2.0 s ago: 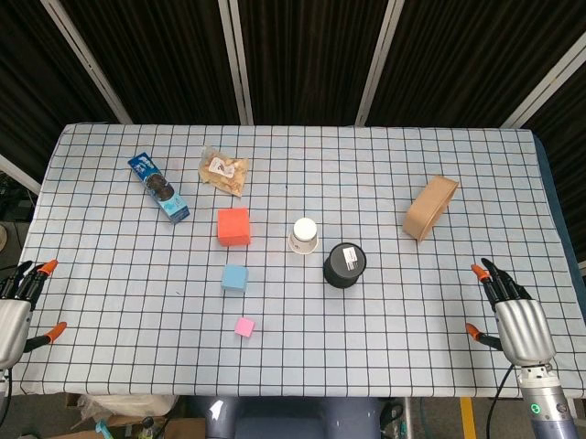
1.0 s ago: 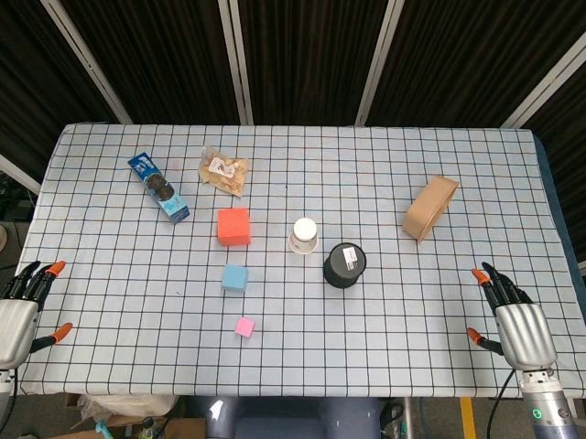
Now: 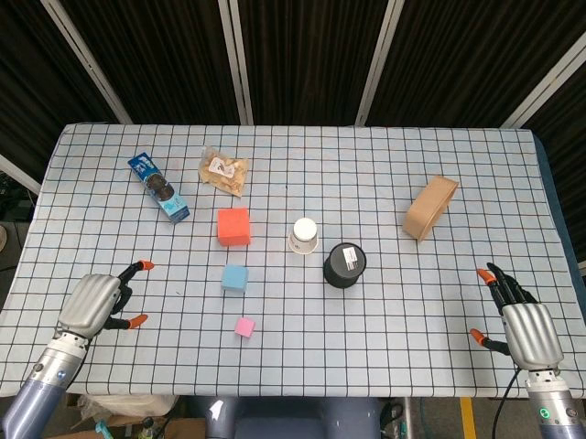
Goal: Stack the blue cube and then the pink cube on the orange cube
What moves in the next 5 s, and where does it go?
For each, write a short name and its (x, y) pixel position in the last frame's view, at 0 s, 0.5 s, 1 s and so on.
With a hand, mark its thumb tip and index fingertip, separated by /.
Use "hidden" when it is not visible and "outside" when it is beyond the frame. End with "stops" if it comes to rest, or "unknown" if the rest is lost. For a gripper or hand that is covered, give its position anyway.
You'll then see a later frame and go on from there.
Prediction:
blue cube: (234, 278) (234, 278) (234, 278) (234, 278) (234, 278) (234, 278) (235, 278) (234, 274) (225, 253) (215, 229) (215, 219)
left hand: (146, 316)/(153, 266) (192, 305)/(201, 263) (217, 293)/(225, 254) (224, 290)/(232, 252) (228, 292)/(236, 257) (231, 292)/(239, 261) (233, 290)/(240, 263) (231, 286)/(238, 259) (223, 266)/(225, 238) (215, 243)/(214, 214) (216, 232)/(215, 205)

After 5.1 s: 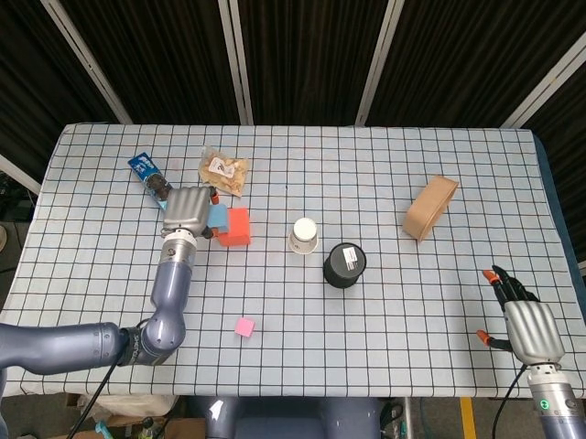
blue cube: (215, 218) (221, 216) stops
left hand: (216, 230)/(215, 203) (221, 229)/(221, 201) (222, 229)/(221, 202) (224, 229)/(224, 202) (226, 230)/(226, 202) (227, 230)/(227, 203) (228, 230)/(228, 203) (227, 229)/(227, 202) (226, 227)/(226, 200) (226, 228)/(227, 198) (223, 235)/(225, 201)

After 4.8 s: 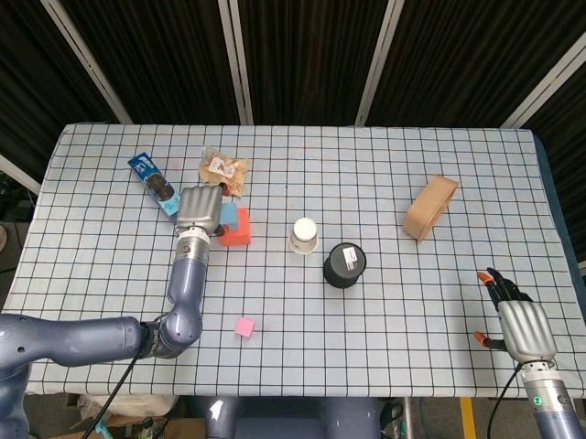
pink cube: (244, 327) (244, 327) (244, 327) (244, 327) (244, 327) (244, 327) (244, 327) (244, 327) (245, 326) (244, 322) (227, 266)
left hand: (226, 229)/(227, 195) (218, 245)/(222, 210) (206, 295)/(216, 264) (227, 326)/(237, 300) (240, 336)/(251, 310) (241, 340)/(255, 316) (241, 339)/(255, 316) (240, 338)/(252, 316) (240, 336)/(250, 317) (239, 331)/(249, 313) (223, 277)/(229, 256)

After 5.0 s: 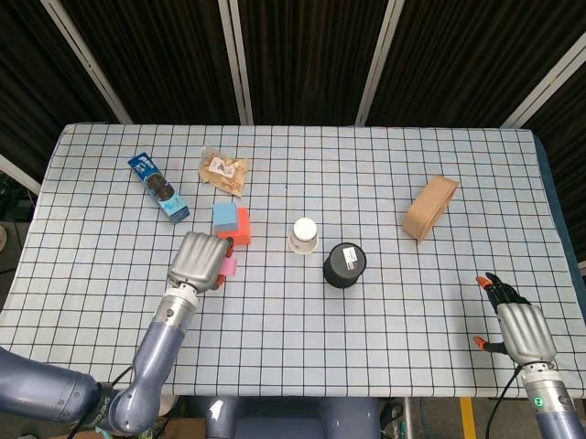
pink cube: (227, 266) (219, 223) (221, 211) stops
left hand: (223, 277)/(229, 256) (217, 234)/(219, 212) (220, 221)/(220, 200) (218, 219)/(218, 198) (220, 219)/(220, 198) (219, 220)/(218, 199) (217, 220)/(216, 200) (217, 220)/(216, 200) (219, 220)/(219, 200) (221, 220)/(220, 194) (193, 233)/(196, 200)

